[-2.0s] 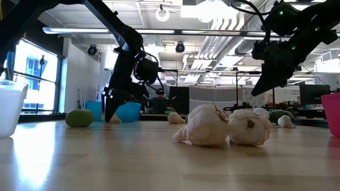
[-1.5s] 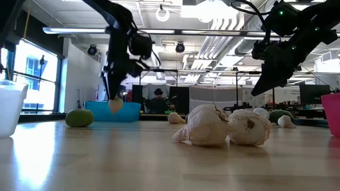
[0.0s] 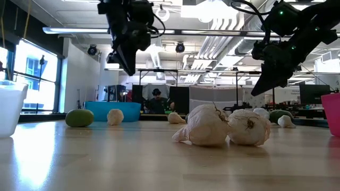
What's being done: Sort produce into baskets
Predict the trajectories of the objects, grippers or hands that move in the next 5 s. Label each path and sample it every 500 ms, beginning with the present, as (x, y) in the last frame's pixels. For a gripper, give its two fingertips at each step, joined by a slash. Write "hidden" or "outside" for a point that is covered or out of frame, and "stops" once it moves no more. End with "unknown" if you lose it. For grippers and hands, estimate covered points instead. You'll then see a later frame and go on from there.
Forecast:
beige garlic bulb: (115, 117) (115, 117) (115, 118) (116, 115) (120, 108) (124, 101) hidden hidden hidden hidden hidden
robot's left gripper: (131, 76)/(133, 75) (114, 97)/(125, 96) (112, 115)/(124, 116) (114, 121)/(123, 122) (117, 97)/(123, 96) (121, 102)/(127, 100) (129, 107)/(135, 106) (129, 108)/(138, 106) (145, 88)/(147, 88) (163, 63)/(163, 63) (167, 60)/(167, 60)
robot's right gripper: (253, 96)/(253, 96) (253, 96)/(253, 96) (253, 95)/(253, 95) (253, 95)/(253, 95) (253, 95)/(253, 95) (252, 95)/(252, 95) (252, 95)/(252, 95) (252, 95)/(252, 95) (263, 81)/(263, 81) (278, 88)/(284, 91) (256, 100)/(268, 101)

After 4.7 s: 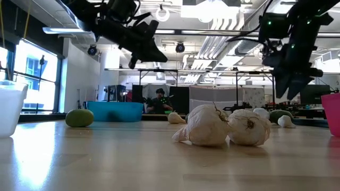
white garlic bulb: (261, 116) (261, 116) (261, 116) (262, 115) (248, 98) (214, 63) (196, 36) (193, 10) (193, 3) (194, 1) hidden
robot's left gripper: (167, 60)/(167, 60) (167, 60)/(167, 60) (168, 60)/(168, 60) (168, 60)/(168, 60) (167, 61)/(167, 61) (171, 53)/(171, 53) (180, 30)/(181, 28) (181, 21)/(184, 16) (184, 16)/(187, 10) (188, 5)/(189, 3) (188, 7)/(188, 6)
robot's right gripper: (280, 98)/(290, 100) (254, 104)/(265, 104) (252, 112)/(262, 110) (256, 119)/(263, 117) (240, 97)/(245, 99) (203, 54)/(206, 60) (191, 30)/(193, 38) (191, 5)/(190, 15) outside/(189, 7) outside/(188, 2) outside/(186, 10)

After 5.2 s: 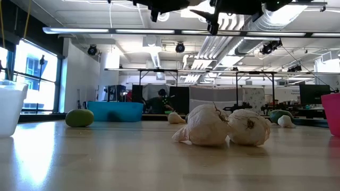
white garlic bulb: hidden hidden (146, 70) (129, 80) (127, 100) hidden hidden hidden hidden hidden hidden
robot's left gripper: (188, 5)/(188, 5) (181, 24)/(181, 24) (144, 67)/(144, 67) (119, 79)/(119, 79) (119, 101)/(119, 101) (120, 105)/(123, 105) (130, 97)/(130, 97) (139, 70)/(139, 70) (147, 59)/(147, 59) stops
robot's right gripper: outside/(189, 11) outside/(202, 6) (205, 13)/(208, 28) (204, 19)/(208, 33) (204, 21)/(208, 34) (205, 25)/(210, 38) (221, 51)/(228, 58) (269, 82)/(272, 83) (284, 110)/(295, 110) (280, 121)/(292, 121) (280, 120)/(286, 120)

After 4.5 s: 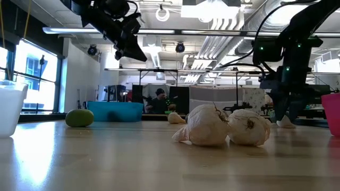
small white garlic bulb: (286, 122) (288, 122) (289, 122) (289, 122) (293, 122) (303, 122) (305, 122) (305, 123) (305, 123) (314, 124) (314, 124)
robot's left gripper: (146, 60)/(146, 60) (147, 60)/(147, 60) (148, 57)/(148, 57) (148, 57)/(149, 57) (148, 57)/(148, 57) (148, 57)/(148, 57) (148, 57)/(148, 57) (148, 57)/(148, 57) (148, 57)/(148, 57) (152, 51)/(152, 51) (154, 47)/(154, 47)
robot's right gripper: (280, 121)/(292, 121) (280, 120)/(286, 120) (271, 113)/(273, 113) (278, 107)/(284, 108) (286, 116)/(287, 116) (291, 129)/(293, 127) (289, 120)/(290, 120) (306, 114)/(309, 114) (297, 122)/(302, 122) (278, 116)/(278, 116) (235, 89)/(235, 89)

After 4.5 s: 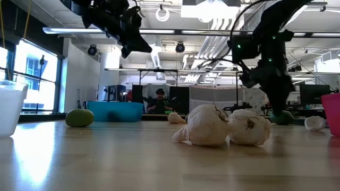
small white garlic bulb: (314, 124) (314, 124) (314, 124) (307, 121) (270, 108) (233, 95) (200, 90) (170, 91) (140, 91) (130, 96) hidden
robot's left gripper: (152, 51)/(152, 51) (154, 47)/(154, 47) (155, 47)/(155, 47) (155, 48)/(155, 48) (155, 48)/(155, 48) (155, 43)/(155, 43) (153, 44)/(153, 44) (139, 39)/(139, 39) (133, 37)/(133, 37) stops
robot's right gripper: (278, 116)/(278, 116) (235, 89)/(235, 89) (263, 91)/(273, 93) (298, 110)/(307, 108) (313, 124)/(319, 123) (264, 105)/(266, 105) (185, 66)/(186, 68) (154, 67)/(155, 68) (131, 81)/(132, 82) (129, 95)/(132, 97) (128, 95)/(135, 100)

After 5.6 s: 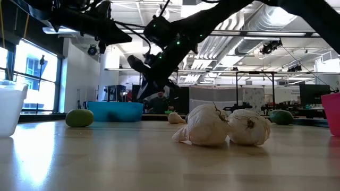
round garlic bulb with dark roots: (249, 128) (253, 128) (257, 129) (261, 129) (262, 129) (264, 129) (252, 117) (219, 87) (186, 57) (161, 28) (154, 16)
large garlic bulb: (205, 126) (204, 126) (202, 127) (201, 127) (198, 127) (195, 128) stops
green lime: (204, 123) (209, 123) (213, 123) (217, 124) (216, 124) stops
robot's left gripper: (132, 40)/(132, 40) (132, 41)/(132, 41) (133, 43)/(133, 43) (133, 47)/(133, 47) (134, 49)/(134, 49) (134, 50)/(134, 50) (134, 50)/(134, 50) (134, 50)/(134, 50) (136, 38)/(136, 38) (139, 13)/(138, 9) (150, 15)/(146, 1)
robot's right gripper: (140, 98)/(140, 98) (150, 92)/(150, 92) (186, 110)/(186, 110) (236, 118)/(236, 118) (267, 90)/(269, 102) (241, 96)/(263, 115) (256, 135)/(280, 143) (296, 114)/(299, 115) (198, 57)/(202, 62) (151, 29)/(154, 33) (148, 20)/(151, 23)

